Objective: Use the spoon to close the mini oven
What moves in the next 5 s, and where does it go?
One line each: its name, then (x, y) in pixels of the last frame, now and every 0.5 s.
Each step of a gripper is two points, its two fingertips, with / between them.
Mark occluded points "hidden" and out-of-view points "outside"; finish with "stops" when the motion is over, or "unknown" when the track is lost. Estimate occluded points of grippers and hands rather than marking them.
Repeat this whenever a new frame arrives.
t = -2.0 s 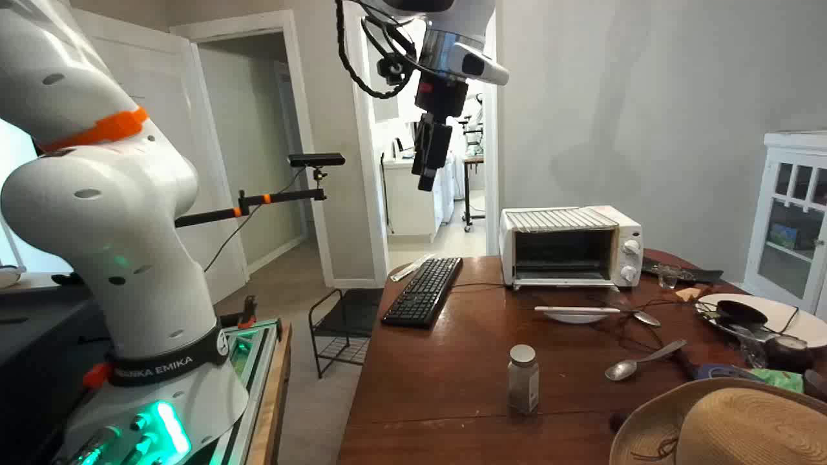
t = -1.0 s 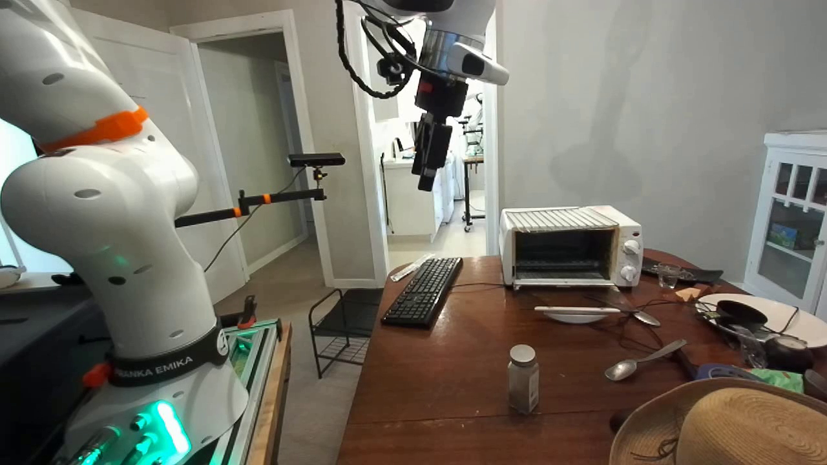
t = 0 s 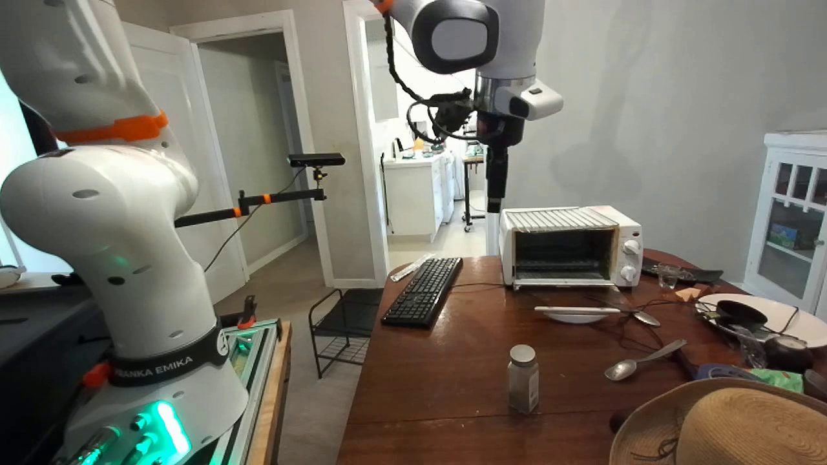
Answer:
gripper: (495, 213)/(494, 189) (545, 264)/(550, 237) (562, 268)/(568, 240) (578, 314)/(585, 281) (574, 322)/(577, 289) (579, 333)/(578, 300) (610, 352)/(592, 323) (613, 362)/(598, 334) (649, 352)/(625, 326) (665, 355)/(632, 333) (683, 366)/(650, 344)

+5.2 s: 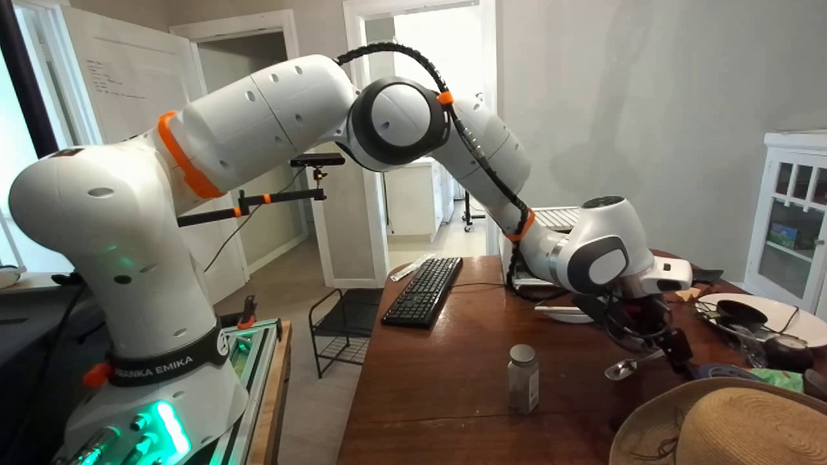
metal spoon: (642, 360) (642, 360) (642, 360) (642, 360) (651, 351) (660, 342) (656, 343) (678, 341) (643, 338) (609, 336) (587, 335)
gripper: (679, 369)/(648, 348) (665, 374)/(643, 357) (655, 371)/(641, 359) (640, 367)/(637, 364) (653, 350)/(652, 347) (651, 345)/(651, 342) (637, 355)/(636, 352) (679, 352)/(675, 349) (628, 347)/(624, 344) (614, 346)/(610, 343) (573, 349)/(568, 347)

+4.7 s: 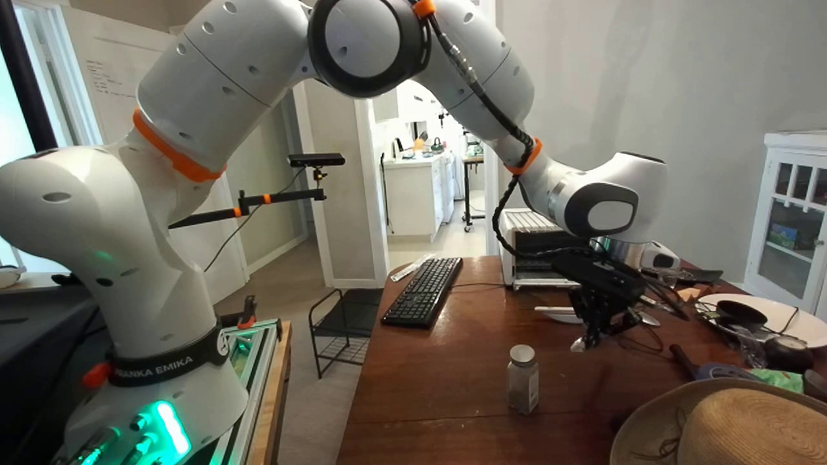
metal spoon: (596, 335) (580, 335) (565, 335) (571, 336) (553, 346) (553, 346) (553, 346) (545, 348) stops
gripper: (595, 345)/(591, 342) (554, 356)/(550, 353) (555, 349)/(551, 346) (571, 349)/(567, 347) (576, 344)/(571, 342) (585, 349)/(565, 339) (571, 347)/(554, 338) (541, 355)/(518, 342) (534, 355)/(511, 342) (532, 341)/(507, 327) (546, 342)/(523, 330)

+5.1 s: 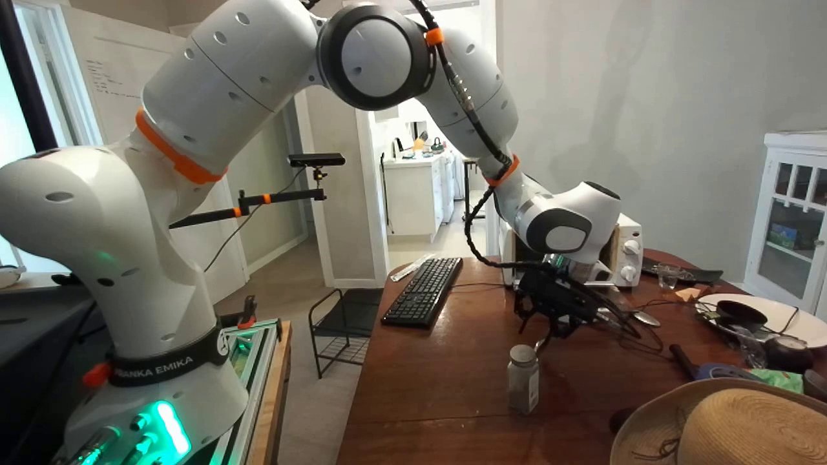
metal spoon: (543, 346) (542, 346) (538, 345) (536, 347) (565, 362) stops
gripper: (544, 344)/(522, 333) (538, 353)/(518, 341) (535, 350)/(526, 344) (532, 346)/(529, 344) (564, 360)/(560, 357) (554, 351)/(550, 348) (584, 352)/(580, 350) (601, 367)/(573, 348) (595, 366)/(569, 343) (578, 373)/(555, 349) (562, 374)/(550, 361)

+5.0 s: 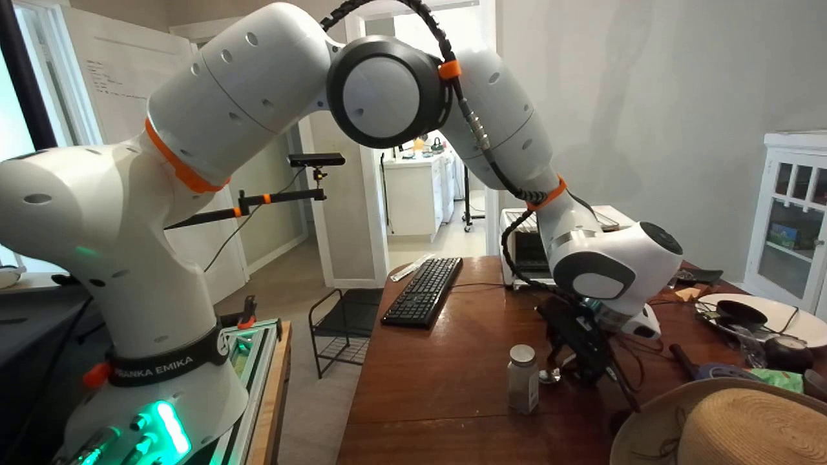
metal spoon: (565, 364) (556, 358) (548, 340) (533, 320) (514, 327) (504, 330) (505, 329) (508, 327) (519, 310) (527, 279) (529, 256)
mini oven glass door: (571, 300) (571, 300) (571, 300) (571, 300) (571, 300) (571, 300) (571, 300) (571, 300) (571, 296) (569, 285) (568, 272)
gripper: (562, 374)/(550, 361) (552, 363)/(550, 361) (556, 342)/(553, 340) (520, 318)/(518, 316) (491, 335)/(490, 333) (493, 337)/(491, 335) (492, 337)/(490, 334) (496, 332)/(495, 330) (511, 323)/(509, 321) (518, 290)/(516, 289) (520, 270)/(517, 269)

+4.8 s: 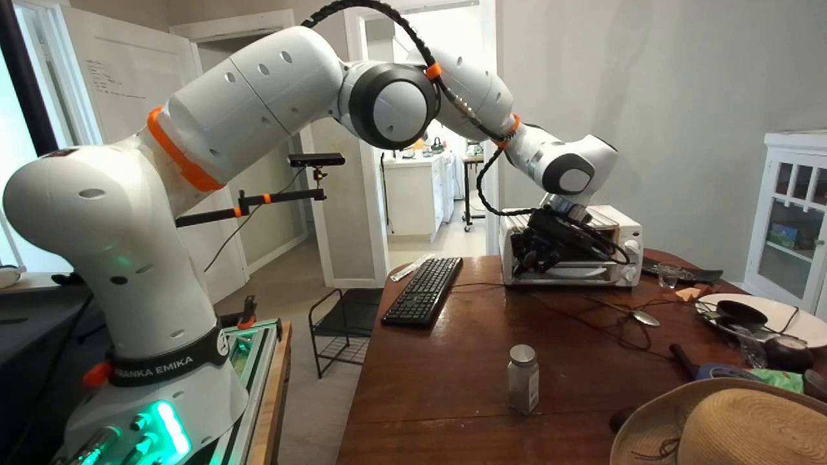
metal spoon: (525, 264) (534, 245) (537, 233) (551, 242) (560, 256) hidden hidden (518, 298) (563, 335) (564, 366) (572, 377)
mini oven glass door: (569, 275) (566, 267) (564, 259) stops
gripper: (519, 275)/(517, 274) (527, 257)/(525, 256) (532, 238)/(530, 238) (550, 248)/(548, 247) (550, 268)/(548, 267) (542, 263)/(540, 262) (527, 257)/(525, 257) (518, 272)/(517, 272) (578, 311)/(575, 310) (590, 352)/(586, 349) (610, 404)/(579, 379)

